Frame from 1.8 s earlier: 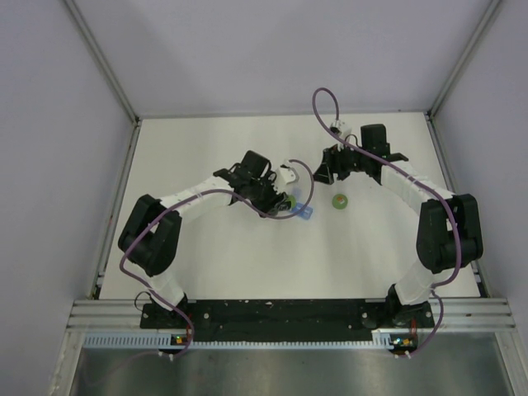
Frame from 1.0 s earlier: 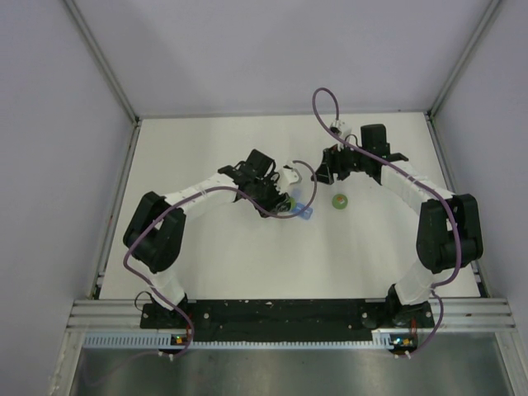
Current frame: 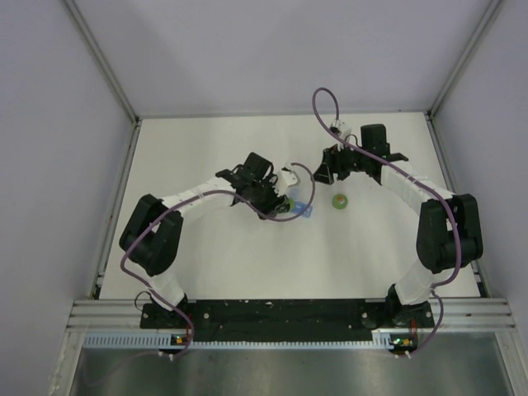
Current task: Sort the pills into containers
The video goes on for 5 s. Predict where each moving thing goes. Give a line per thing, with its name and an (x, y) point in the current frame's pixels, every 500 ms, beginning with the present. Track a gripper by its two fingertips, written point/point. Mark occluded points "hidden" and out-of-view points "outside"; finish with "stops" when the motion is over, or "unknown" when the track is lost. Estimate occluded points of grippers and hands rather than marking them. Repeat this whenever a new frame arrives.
green pill bottle: (280, 205) (278, 203) (278, 197) (283, 186) (288, 182) (290, 183) (288, 187) (282, 187) (271, 191) (268, 196) (268, 196)
robot's left gripper: (269, 204)/(275, 216) (268, 202)/(275, 214) (268, 198)/(275, 210) (277, 182)/(284, 195) (283, 183)/(289, 196) (287, 188)/(293, 201) (288, 194)/(294, 206) (278, 189)/(286, 201) (268, 191)/(275, 204) (265, 195)/(272, 209) (265, 195)/(272, 209)
robot's right gripper: (312, 178)/(323, 171) (312, 178)/(322, 171) (311, 181)/(320, 174) (306, 184)/(313, 178) (295, 186)/(301, 179) (293, 183)/(299, 176) (290, 185)/(297, 176) (305, 176)/(318, 164) (325, 199)/(341, 187) (332, 206)/(349, 195) (334, 208)/(348, 198)

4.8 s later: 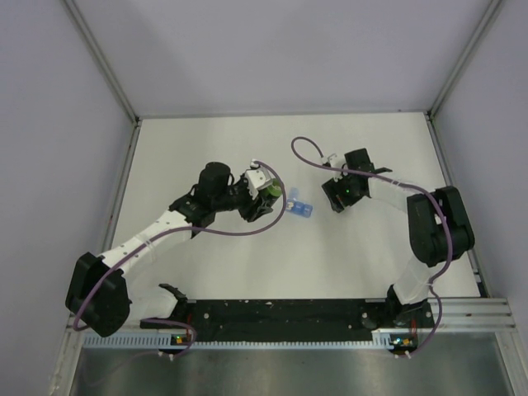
green bottle cap: (339, 201) (330, 194) (317, 188) (294, 187) (286, 192) (285, 193) (285, 194) (283, 194) (282, 195) hidden (283, 187)
robot's left gripper: (265, 195)/(272, 209) (265, 195)/(272, 209) (264, 204)/(270, 218) (267, 202)/(272, 217) (269, 205)/(274, 219) (269, 206)/(274, 220) (268, 207)/(273, 221) (262, 203)/(268, 217) (250, 206)/(259, 220) (253, 193)/(263, 206) (262, 197)/(270, 211)
robot's right gripper: (334, 208)/(349, 197) (334, 206)/(343, 200) (317, 181)/(323, 173) (292, 194)/(292, 184) (286, 199)/(286, 189) (286, 199)/(287, 188) (285, 202)/(286, 192) (280, 198)/(283, 191) (272, 202)/(276, 199) (274, 203)/(279, 199) (294, 195)/(298, 185)

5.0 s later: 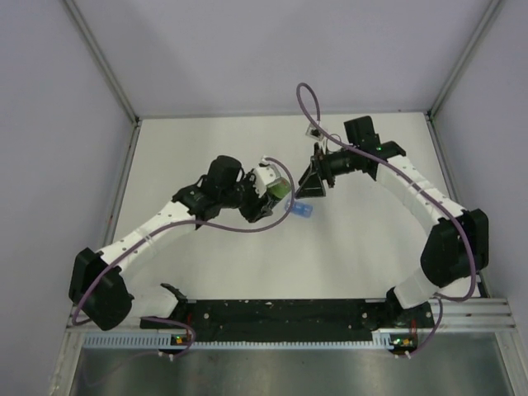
green pill bottle: (273, 195) (279, 211) (279, 213) (276, 212) (269, 205) (266, 197) (264, 191) (269, 196) (273, 205) (276, 213) (272, 205)
green bottle cap: (283, 187) (288, 201) (288, 203) (286, 202) (281, 198) hidden hidden (281, 191) (284, 196) (286, 202) hidden
robot's left gripper: (265, 199)/(272, 213) (276, 219)/(279, 233) (277, 220)/(279, 234) (270, 220)/(273, 234) (259, 208)/(267, 221) (247, 203)/(257, 216) (246, 186)/(257, 198) (256, 194)/(265, 207) (272, 216)/(275, 231) (273, 220)/(274, 235) (264, 214)/(269, 228)
robot's right gripper: (295, 196)/(298, 184) (292, 213)/(290, 189) (289, 213)/(287, 197) (284, 213)/(283, 201) (275, 201)/(277, 193) (267, 198)/(271, 193) (269, 202)/(276, 197) (289, 198)/(295, 185) (287, 216)/(284, 189) (285, 215)/(283, 202) (277, 209)/(278, 199)

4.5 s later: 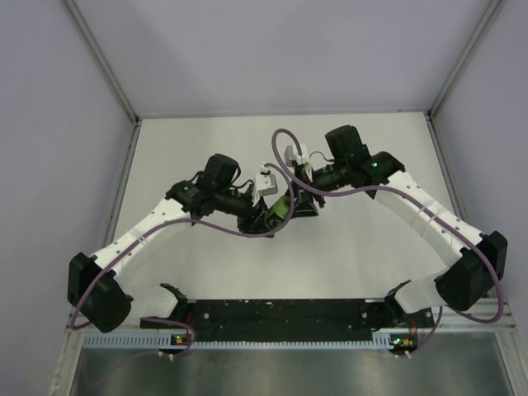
green pill bottle: (276, 213) (271, 205) (266, 196) (262, 187) (268, 196) (273, 205) (274, 207) (269, 204) (263, 199) (262, 196) (262, 193)
green bottle cap: (286, 202) hidden hidden hidden (283, 191) (285, 195) (286, 197) (281, 194) (276, 191) hidden (272, 184)
robot's left gripper: (272, 220)/(274, 235) (263, 213)/(269, 227) (246, 197)/(257, 209) (242, 186)/(254, 198) (255, 194)/(263, 207) (270, 214)/(273, 227) (270, 216)/(272, 229) (266, 215)/(270, 228) (249, 202)/(259, 214) (239, 198)/(250, 211) (242, 188)/(254, 200)
robot's right gripper: (284, 216)/(282, 202) (276, 208)/(277, 198) (266, 191)/(270, 188) (265, 190)/(273, 189) (288, 187)/(292, 170) (286, 211)/(283, 182) (284, 210)/(282, 197) (279, 209)/(278, 197) (267, 198)/(270, 192) (261, 196)/(265, 195) (274, 198)/(279, 190)

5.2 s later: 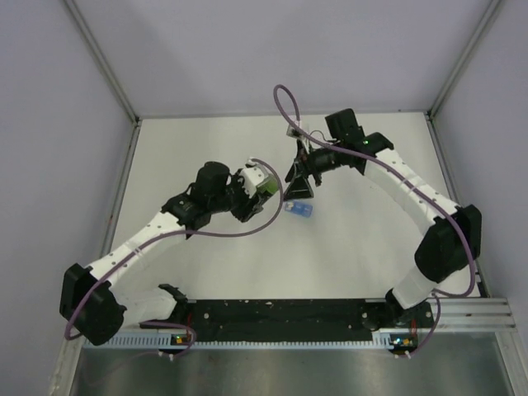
green pill bottle: (262, 192) (271, 204) (270, 208) (259, 195) (260, 194) (265, 193) (270, 198) (269, 202) (263, 200) (257, 197) (261, 197)
green bottle cap: (272, 184) (282, 194) (281, 198) hidden hidden (278, 183) (281, 189) hidden hidden hidden (275, 187)
robot's left gripper: (253, 195)/(262, 208) (270, 214)/(274, 227) (266, 214)/(271, 228) (244, 198)/(254, 212) (240, 193)/(250, 206) (250, 188)/(260, 201) (267, 205)/(272, 218) (267, 212)/(271, 225) (250, 203)/(259, 216) (237, 202)/(246, 215) (254, 196)/(262, 210)
robot's right gripper: (283, 198)/(285, 181) (282, 214)/(280, 191) (279, 213)/(279, 200) (261, 197)/(264, 193) (259, 196)/(263, 196) (282, 193)/(286, 178) (284, 199)/(287, 173) (282, 204)/(281, 191) (267, 196)/(270, 188) (257, 197)/(262, 194) (273, 197)/(278, 182)

